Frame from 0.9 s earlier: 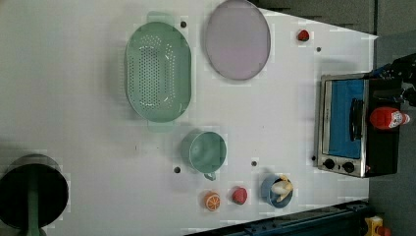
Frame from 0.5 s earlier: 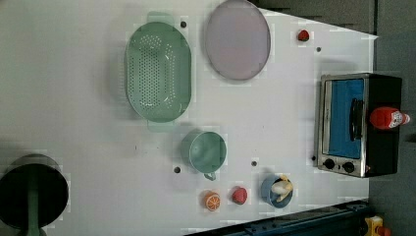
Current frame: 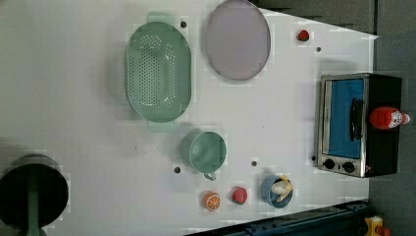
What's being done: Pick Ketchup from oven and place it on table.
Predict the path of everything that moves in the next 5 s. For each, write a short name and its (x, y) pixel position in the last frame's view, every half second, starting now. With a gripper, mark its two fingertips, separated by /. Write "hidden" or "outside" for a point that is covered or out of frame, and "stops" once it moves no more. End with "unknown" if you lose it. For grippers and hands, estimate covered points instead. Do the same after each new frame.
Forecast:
red ketchup bottle: (388, 118) (388, 118) (388, 118) (388, 118) (395, 114) (403, 109) (411, 104) (403, 87) (344, 83) (299, 103) (288, 112)
robot gripper: (414, 106)/(413, 134) (412, 107)/(414, 134) (409, 104)/(411, 132) (400, 101)/(399, 129) outside outside outside outside (339, 79)/(351, 89) (293, 100)/(304, 111) (282, 109)/(292, 120)

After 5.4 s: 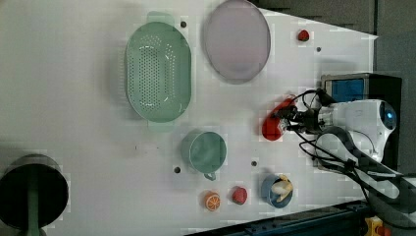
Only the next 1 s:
robot gripper: (272, 116)/(281, 128) (285, 112)/(299, 131) (369, 76)/(382, 105)

